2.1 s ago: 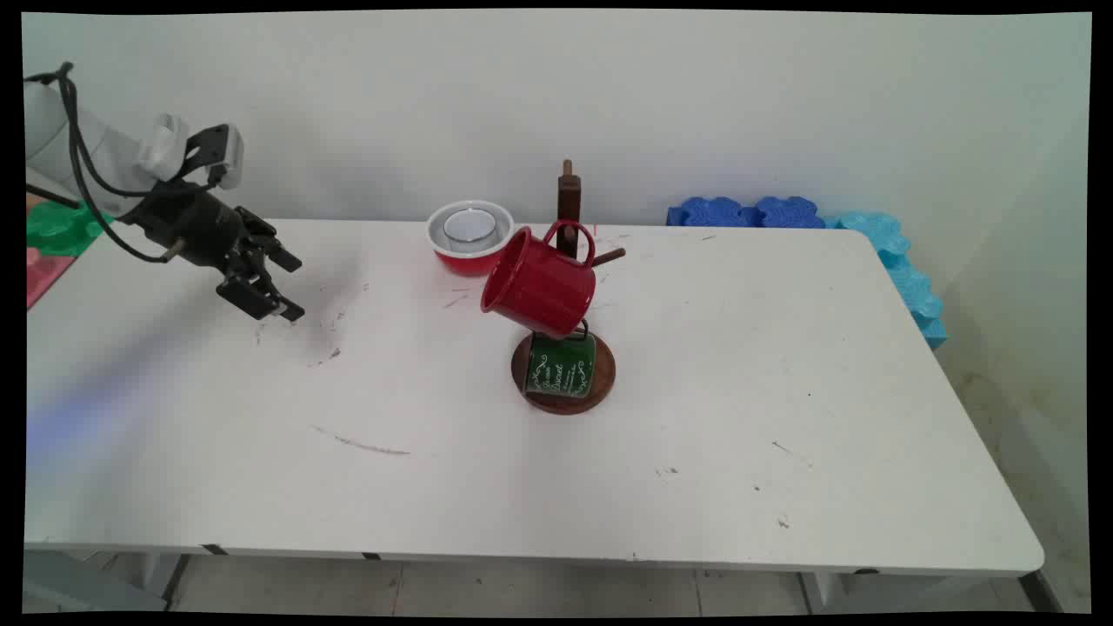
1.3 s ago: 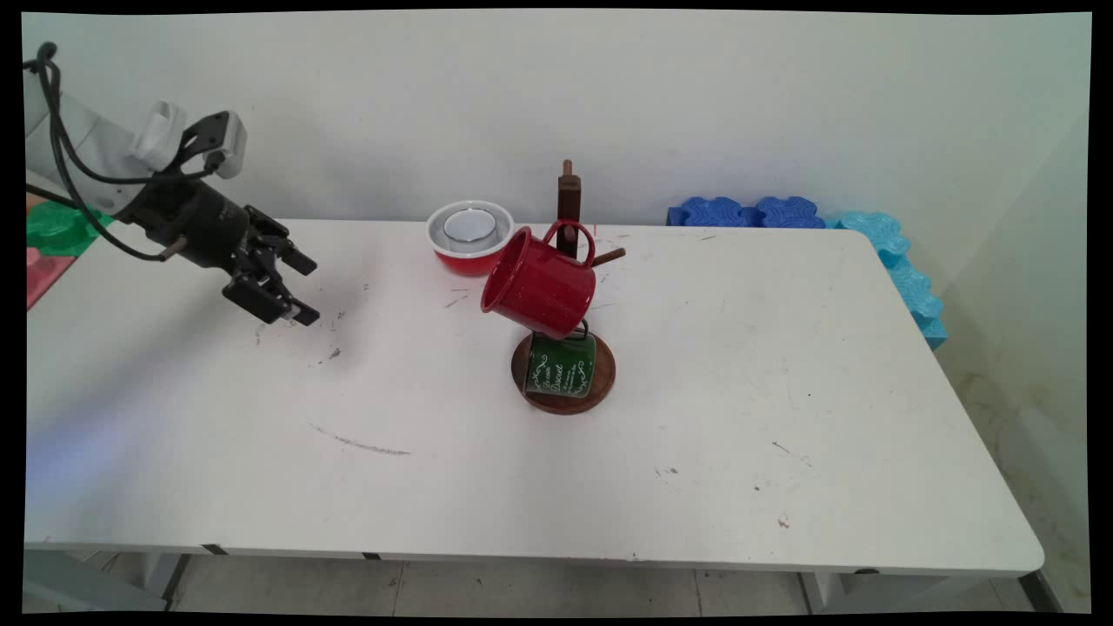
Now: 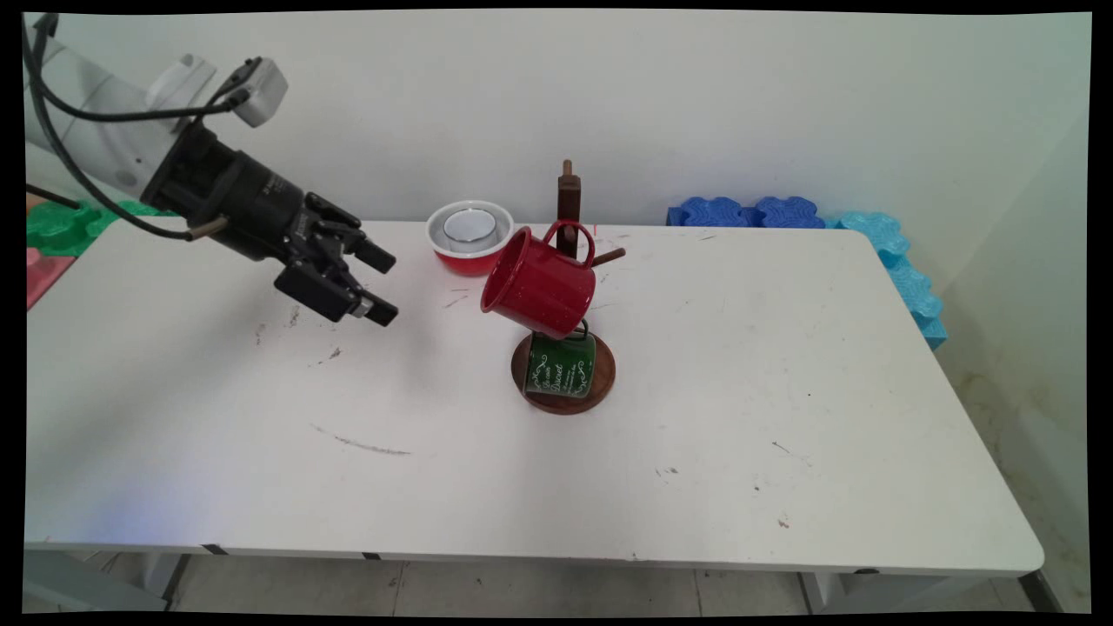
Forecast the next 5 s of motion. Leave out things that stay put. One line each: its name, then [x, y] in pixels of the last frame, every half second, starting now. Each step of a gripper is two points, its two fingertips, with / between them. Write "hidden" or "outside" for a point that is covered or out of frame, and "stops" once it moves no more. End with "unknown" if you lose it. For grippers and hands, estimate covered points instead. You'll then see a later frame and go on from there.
black robot gripper: [393, 318]/[391, 266] [429, 309]/[425, 258] [473, 296]/[463, 249] [507, 292]/[495, 254] [526, 295]/[514, 261] [533, 299]/[521, 267] [540, 300]/[528, 271] [546, 295]/[539, 285] stops

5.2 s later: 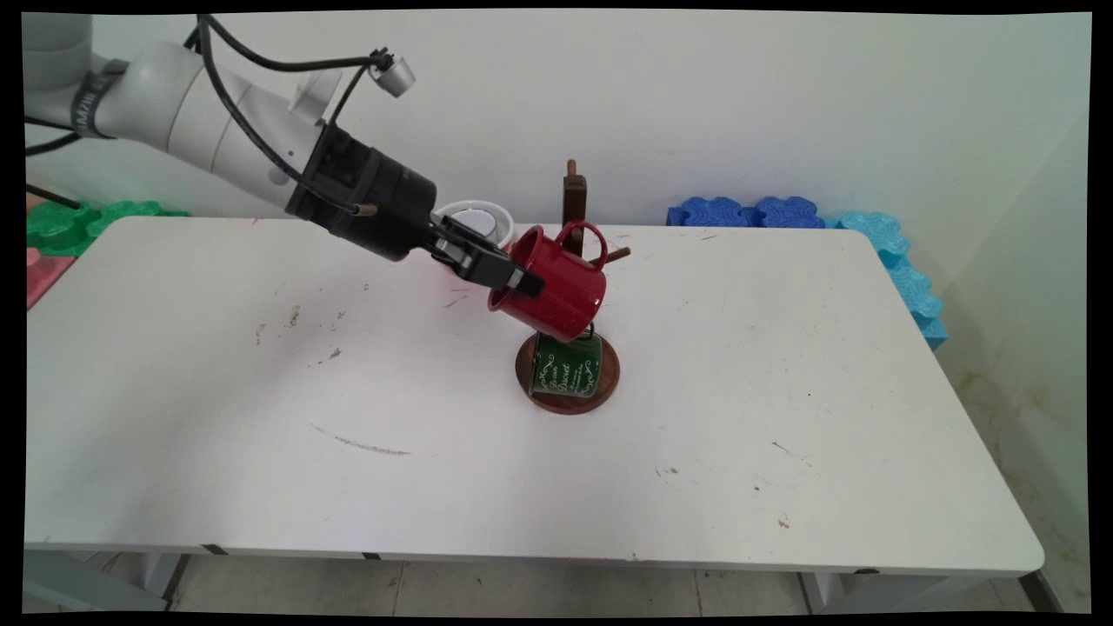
red mug: [551, 282] [554, 284] [556, 287] [548, 292] [539, 298] [528, 302] [484, 290] [441, 276] [406, 261] [390, 252] [403, 259]
black robot gripper: [543, 287]/[539, 280] [545, 290]/[542, 283] [548, 292]/[544, 285] [537, 297]/[533, 289] [525, 302]/[522, 293] [512, 305]/[508, 297] [467, 294]/[464, 286] [422, 281]/[421, 273] [388, 267]/[388, 258] [373, 259]/[373, 251] [387, 270]/[387, 261]

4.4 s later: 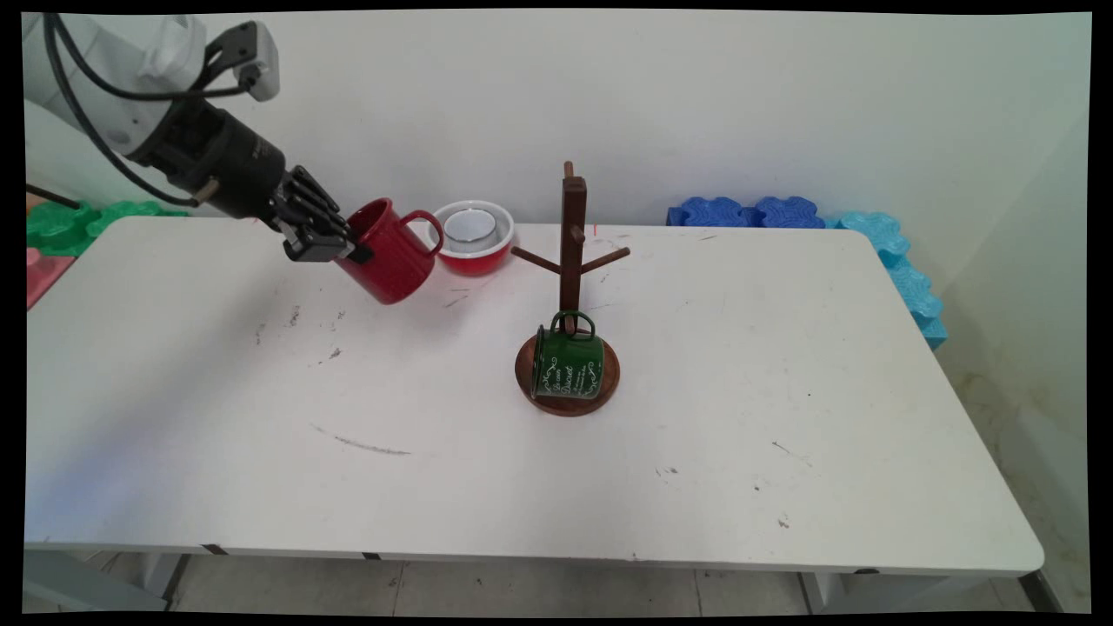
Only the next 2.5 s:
red mug: [388, 250] [401, 258] [414, 265] [423, 273] [429, 282] [434, 292]
black robot gripper: [370, 257]/[370, 249] [384, 267]/[384, 259] [398, 278]/[398, 269] [406, 288]/[407, 279] [411, 298]/[412, 290] [415, 309]/[417, 300]

